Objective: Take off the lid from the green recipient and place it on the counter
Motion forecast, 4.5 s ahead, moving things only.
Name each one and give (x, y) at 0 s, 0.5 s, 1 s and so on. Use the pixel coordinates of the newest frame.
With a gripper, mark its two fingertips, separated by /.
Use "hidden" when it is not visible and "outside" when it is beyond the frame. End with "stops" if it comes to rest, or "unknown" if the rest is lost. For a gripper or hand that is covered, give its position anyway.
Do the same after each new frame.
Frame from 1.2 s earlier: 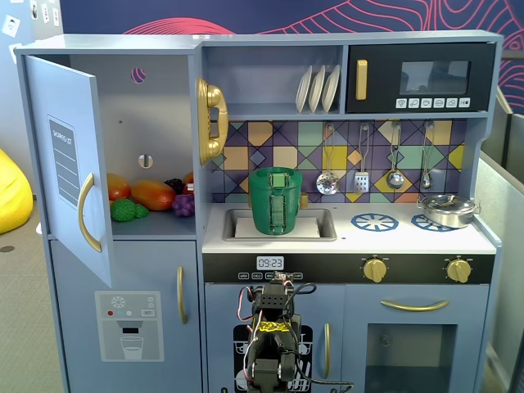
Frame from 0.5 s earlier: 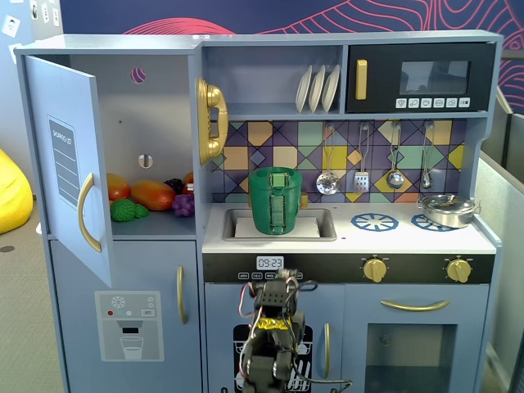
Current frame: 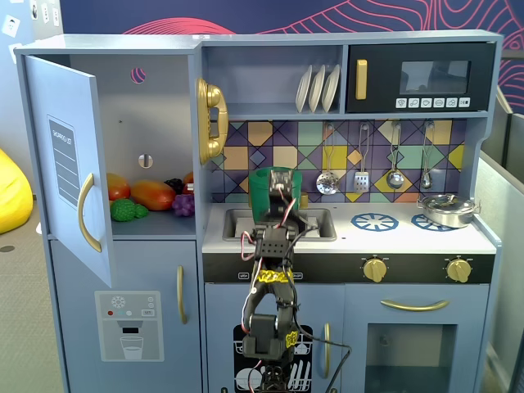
green round lid: (275, 178) (275, 178) (275, 178) (275, 175) (307, 162) (359, 189) (378, 222) (373, 225) stops
black robot gripper: (271, 208)/(290, 209) (267, 183)/(292, 183) (269, 177)/(288, 177) (268, 175)/(286, 175) (297, 166)/(314, 167) (343, 191)/(359, 194) (358, 220)/(375, 224) (352, 219)/(372, 225) (306, 254)/(323, 257) (272, 280)/(287, 281)

